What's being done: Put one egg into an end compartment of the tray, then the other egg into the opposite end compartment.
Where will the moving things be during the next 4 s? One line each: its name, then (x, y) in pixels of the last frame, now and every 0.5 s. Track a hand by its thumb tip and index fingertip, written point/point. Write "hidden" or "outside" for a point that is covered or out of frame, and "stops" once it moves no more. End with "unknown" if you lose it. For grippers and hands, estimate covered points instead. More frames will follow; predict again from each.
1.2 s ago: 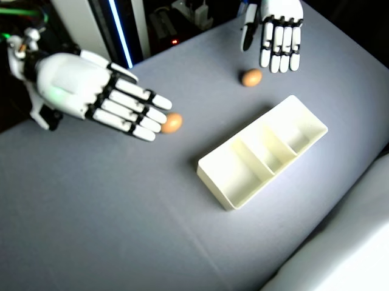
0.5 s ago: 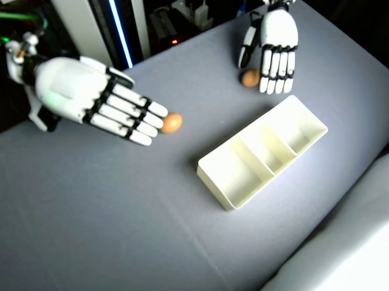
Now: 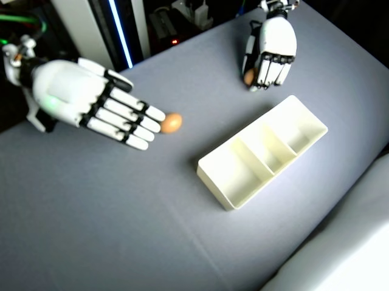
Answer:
brown egg: (253, 77) (266, 98) (279, 119) (292, 141) stops
left robot hand: (131, 88)/(164, 118) (133, 86)/(166, 115) (135, 84)/(168, 112) (136, 82)/(170, 109) (150, 97)/(186, 115) (163, 113)/(193, 124) (189, 122)/(216, 124) (231, 132)/(264, 137) (231, 130)/(278, 156)
right robot hand: (244, 76)/(253, 89) (250, 86)/(270, 105) (256, 96)/(288, 121) (263, 107)/(306, 136) (276, 65)/(314, 83) (277, 46)/(305, 59) (277, 42)/(304, 53) (275, 45)/(300, 59) (274, 47)/(297, 60)

